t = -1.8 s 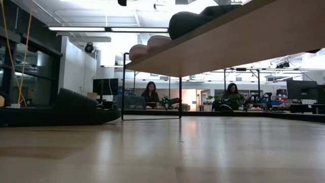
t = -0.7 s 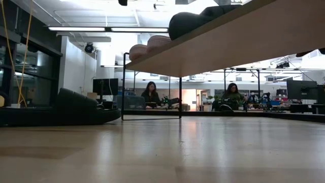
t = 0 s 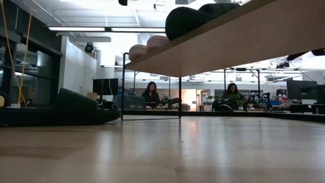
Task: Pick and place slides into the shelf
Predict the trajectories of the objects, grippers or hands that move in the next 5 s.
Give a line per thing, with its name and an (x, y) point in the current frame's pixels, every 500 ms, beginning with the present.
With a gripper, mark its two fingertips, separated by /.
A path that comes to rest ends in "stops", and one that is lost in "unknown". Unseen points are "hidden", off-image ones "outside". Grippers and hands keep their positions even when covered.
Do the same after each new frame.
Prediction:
left gripper: outside (121, 15)/(125, 5) (109, 12)/(110, 3) (91, 33)/(95, 24) (73, 55)/(79, 46) (59, 76)/(67, 67) (58, 87)/(67, 78) (58, 92)/(66, 83) (61, 95)/(70, 87) (67, 98)/(77, 91) (71, 99)/(80, 93)

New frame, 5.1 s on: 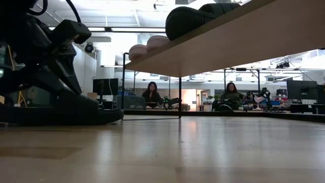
black slide sandal: (61, 109) (61, 110) (57, 100) (58, 75) (66, 28) (91, 4) hidden hidden hidden hidden hidden
left gripper: (71, 99)/(80, 94) (77, 97)/(80, 95) (72, 87)/(75, 84) (70, 62)/(73, 59) (74, 13)/(76, 10) outside outside outside outside outside outside

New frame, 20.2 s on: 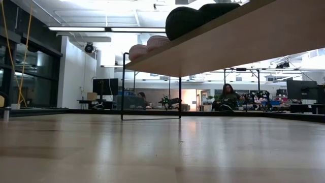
right gripper: outside (279, 13)/(278, 9) (280, 14)/(279, 10) (279, 16)/(278, 12) (278, 17)/(277, 13) (279, 18)/(278, 10) (280, 22)/(279, 11) (282, 25)/(280, 11) (286, 25)/(284, 12) (289, 26)/(287, 13) (287, 28)/(285, 15)

